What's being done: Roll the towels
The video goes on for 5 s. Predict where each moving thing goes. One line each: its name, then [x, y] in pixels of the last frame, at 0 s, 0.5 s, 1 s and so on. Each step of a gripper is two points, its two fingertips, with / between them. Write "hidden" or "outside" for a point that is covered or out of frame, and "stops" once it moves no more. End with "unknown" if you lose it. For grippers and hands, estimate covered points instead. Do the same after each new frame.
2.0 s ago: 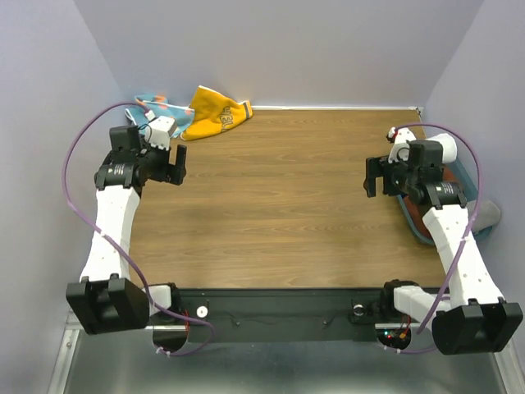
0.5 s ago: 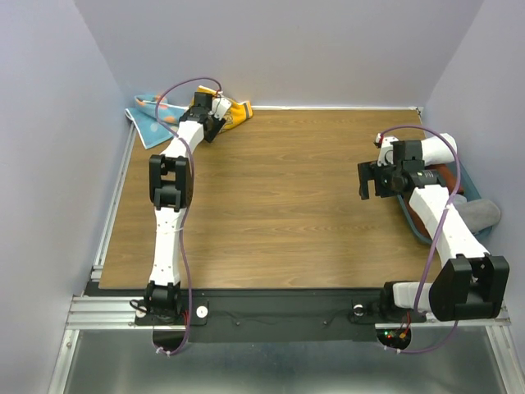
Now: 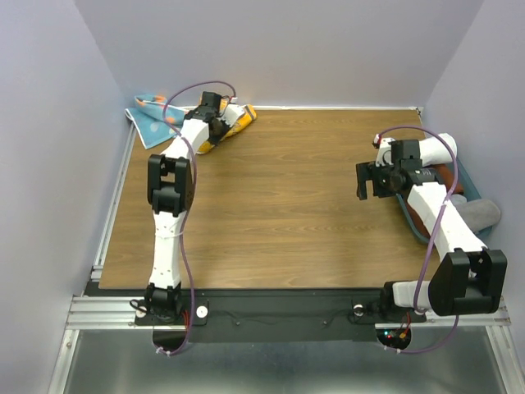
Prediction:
yellow and blue towel: [223, 125] [257, 166] [259, 193] [284, 193] [300, 199] [295, 200] [282, 200] [271, 210] [267, 217] stops
robot's left gripper: [216, 141]/[216, 141] [242, 148]/[242, 148] [252, 181]/[252, 181] [293, 174]/[295, 176] [253, 149]/[261, 157] [267, 168]/[272, 178] [253, 183]/[253, 183] [210, 210]/[210, 210] [203, 199]/[207, 210] [230, 203]/[232, 215] [227, 215]/[227, 215]
robot's right gripper: [359, 193]/[385, 189] [350, 189]/[374, 185] [334, 195]/[349, 189] [311, 191]/[329, 183] [312, 199]/[330, 191] [302, 226]/[315, 216] [316, 221]/[316, 221] [323, 218]/[323, 218] [316, 217]/[330, 202] [325, 238]/[333, 229] [329, 233]/[329, 233]

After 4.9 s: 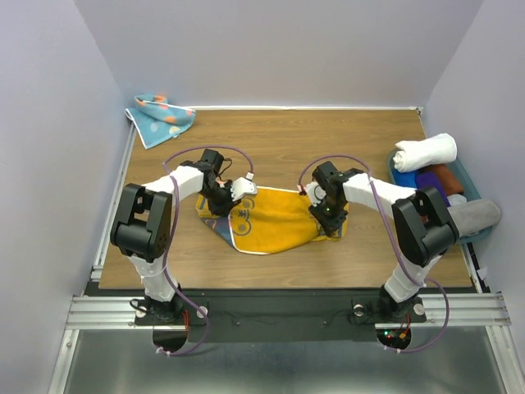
yellow and blue towel: [267, 218] [261, 213] [257, 208] [257, 207] [257, 207] [257, 207] [257, 206] [249, 205] [250, 219] [251, 221] [252, 224]
robot's left gripper: [228, 213]/[228, 215] [219, 207]/[219, 207] [218, 205]/[218, 205] [219, 204]/[219, 204] [219, 204]/[219, 204] [219, 204]/[219, 204] [218, 204]/[218, 204] [208, 204]/[208, 204] [199, 211]/[200, 215] [185, 226]/[185, 231] [170, 201]/[174, 209]
robot's right gripper: [328, 235]/[330, 233] [324, 226]/[324, 226] [320, 199]/[322, 198] [317, 231]/[318, 230] [306, 225]/[310, 222] [300, 222]/[305, 217] [303, 218]/[304, 218] [322, 227]/[322, 227] [329, 233]/[329, 233] [329, 243]/[332, 234] [319, 209]/[334, 196]

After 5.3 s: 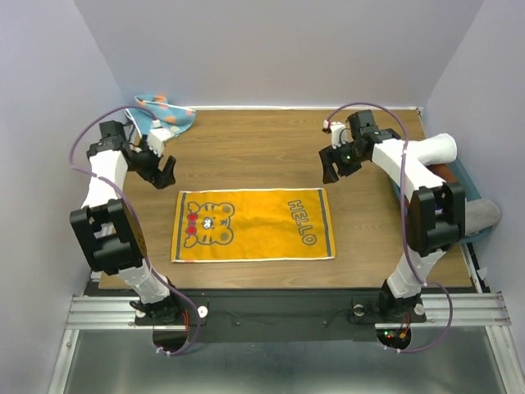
yellow and blue towel: [253, 225] [253, 225] [253, 225] [253, 225] [253, 225] [254, 224] [258, 201] [260, 203] [261, 212] stops
robot's left gripper: [159, 166]/[175, 181] [151, 146]/[161, 152] [167, 176]/[174, 180] [172, 185]/[179, 189] [179, 189]/[185, 192] [184, 189]/[184, 189] [185, 161]/[185, 161] [185, 185]/[185, 185] [186, 211]/[186, 211] [183, 209]/[186, 217] [182, 211]/[185, 219]
robot's right gripper: [324, 181]/[338, 173] [320, 171]/[337, 163] [320, 189]/[330, 185] [320, 192]/[323, 190] [320, 191]/[320, 191] [323, 190]/[323, 190] [331, 160]/[331, 160] [336, 179]/[336, 179] [339, 208]/[339, 208] [333, 218]/[336, 212] [336, 220]/[339, 214]

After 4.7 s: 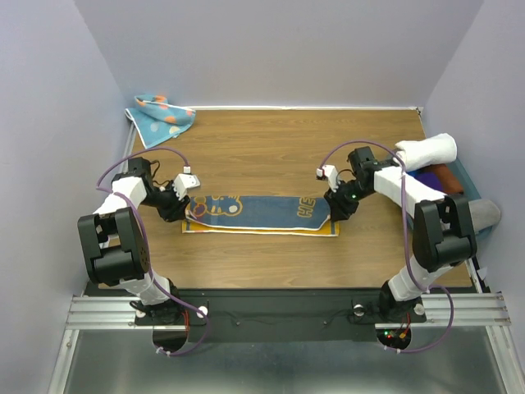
robot's left gripper: [182, 210]/[186, 217] [181, 212]/[185, 219] [177, 208]/[181, 219] [180, 206]/[183, 218] [190, 217]/[191, 227] [190, 223]/[191, 230] [190, 221]/[190, 228] [189, 223]/[189, 223] [187, 217]/[187, 218] stops
robot's right gripper: [332, 220]/[335, 214] [337, 221]/[340, 215] [333, 233]/[336, 225] [330, 228]/[332, 221] [331, 227]/[331, 227] [331, 227]/[331, 227] [331, 227]/[331, 227] [331, 227]/[331, 227] [331, 221]/[331, 221] [331, 226]/[331, 225] [331, 221]/[331, 221]

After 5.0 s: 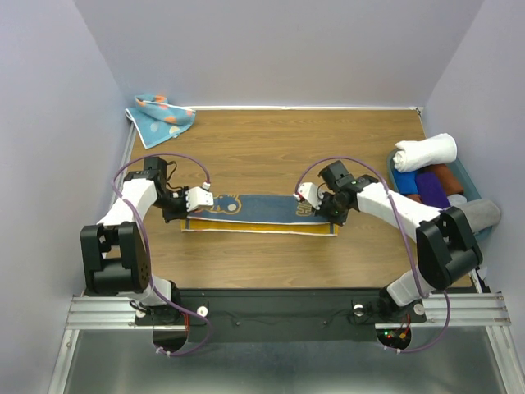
yellow and blue towel: [259, 214] [258, 216] [258, 216] [258, 216] [257, 211] [253, 219] [253, 220] [255, 219] [260, 207] [258, 203] [256, 202]
robot's left gripper: [186, 217]/[186, 217] [184, 223]/[184, 223] [185, 219]/[186, 230] [194, 198]/[196, 199] [196, 186]/[196, 186] [226, 151]/[230, 154] [217, 167]/[220, 169] [222, 174]/[223, 174] [242, 147]/[247, 150] [218, 131]/[226, 139] [234, 212]/[236, 223]
robot's right gripper: [331, 221]/[331, 221] [331, 224]/[331, 224] [324, 225]/[327, 215] [319, 213]/[321, 211] [317, 219]/[319, 217] [289, 261]/[290, 257] [296, 260]/[297, 258] [296, 270]/[296, 270] [275, 261]/[277, 260] [277, 255]/[278, 252] [279, 264]/[280, 263]

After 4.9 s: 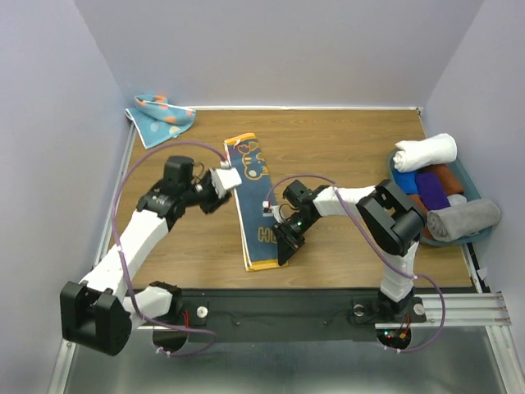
robot's left gripper: [224, 190]/[229, 200] [257, 257]/[255, 267] [266, 266]/[265, 273] [271, 265]/[271, 265] [268, 261]/[268, 266] [272, 257]/[272, 264] [272, 263]/[272, 268] [277, 263]/[277, 263] [271, 275]/[271, 275] [270, 245]/[270, 245] [261, 221]/[261, 221]
robot's right gripper: [279, 264]/[281, 263] [275, 232]/[284, 225] [294, 207]/[305, 205] [294, 207]/[304, 205] [295, 211]/[305, 210] stops

